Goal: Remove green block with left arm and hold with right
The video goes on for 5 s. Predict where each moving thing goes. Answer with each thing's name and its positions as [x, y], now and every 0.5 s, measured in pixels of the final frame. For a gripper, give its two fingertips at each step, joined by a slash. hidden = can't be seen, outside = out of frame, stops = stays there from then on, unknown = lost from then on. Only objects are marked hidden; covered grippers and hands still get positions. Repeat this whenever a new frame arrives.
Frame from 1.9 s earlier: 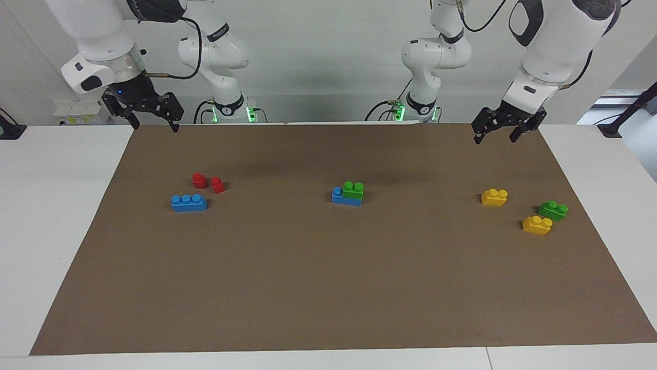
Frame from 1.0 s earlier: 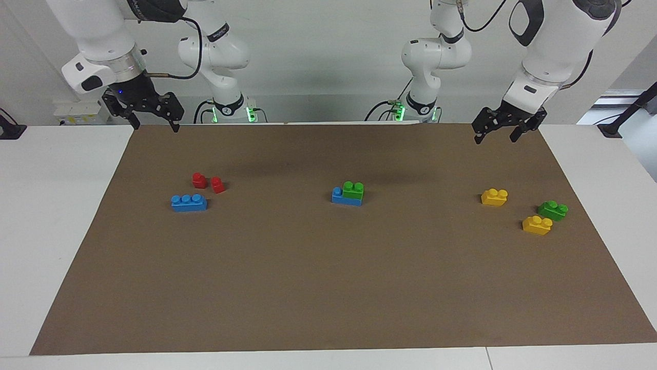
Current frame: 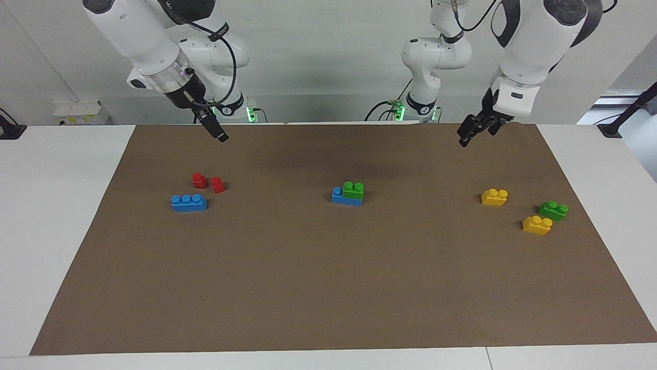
robot's left gripper: [466, 144]/[493, 133] [434, 145]/[450, 127] [407, 153]/[409, 131] [382, 165]/[378, 142] [369, 183]/[363, 161] [364, 192]/[359, 170] [364, 196]/[359, 174] [363, 200]/[357, 177] stops
robot's right gripper: [212, 118]/[225, 139] [249, 125]/[255, 149] [275, 140]/[276, 167] [296, 155]/[295, 181] [306, 161]/[305, 185] [320, 163]/[318, 186] [325, 165]/[322, 187] [327, 168]/[324, 190] [327, 173]/[325, 195] [329, 179]/[327, 200] [333, 182]/[331, 203]

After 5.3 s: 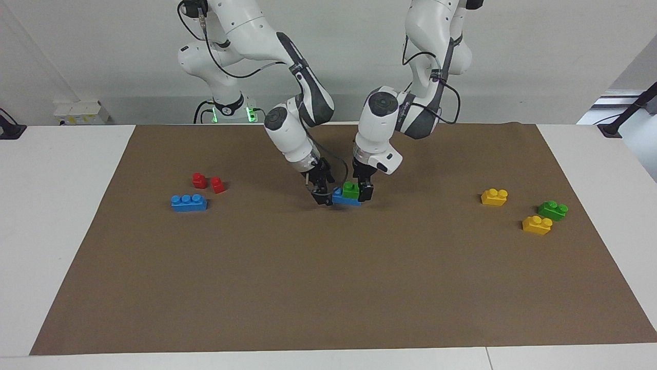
green block: [353, 190] [353, 190] [353, 189] [353, 189] [352, 189] [357, 187] [375, 181] [405, 182] [458, 189] [485, 206] [488, 219]
long blue block: [347, 196] [347, 197] [347, 197] [347, 198] [347, 198] [347, 198] [347, 198] [334, 200] [265, 207] [216, 214] [215, 216]
robot's left gripper: [361, 202]/[356, 180] [361, 202]/[356, 180] [361, 202]/[356, 180] [361, 202]/[355, 183] [358, 198]/[356, 189] [362, 194]/[359, 186] [387, 186]/[384, 177] [432, 193]/[432, 184] [475, 195]/[477, 187] [490, 213]/[492, 206] [493, 228]/[495, 220]
robot's right gripper: [333, 184]/[331, 204] [338, 186]/[336, 207] [339, 196]/[338, 204] [339, 197]/[338, 205] [338, 198]/[338, 205] [338, 198]/[338, 206] [338, 198]/[338, 206] [309, 203]/[309, 212] [240, 208]/[240, 217] [207, 215]/[205, 224] [207, 218]/[206, 227]

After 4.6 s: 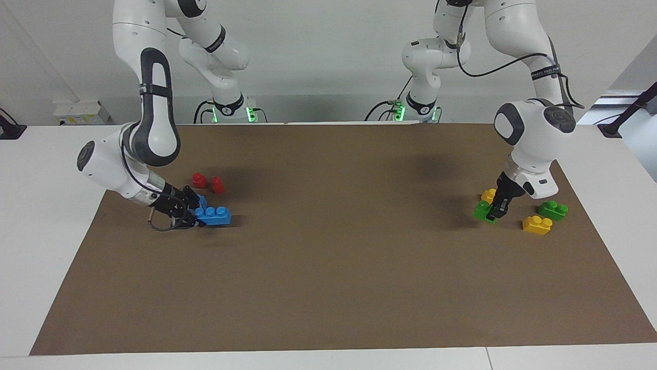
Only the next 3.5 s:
green block: [487, 212] [489, 221] [491, 229] stops
robot's left gripper: [491, 218]/[493, 210] [494, 231]/[496, 224] [498, 236]/[499, 228] [498, 240]/[502, 222] [500, 229]/[506, 210] [490, 193]/[510, 181] [478, 155]/[506, 149] [485, 142]/[517, 137]
robot's right gripper: [207, 216]/[205, 225] [207, 218]/[206, 227] [212, 217]/[211, 226] [212, 215]/[211, 228] [209, 210]/[207, 228] [198, 196]/[198, 218] [178, 175]/[189, 195] [159, 161]/[185, 171]

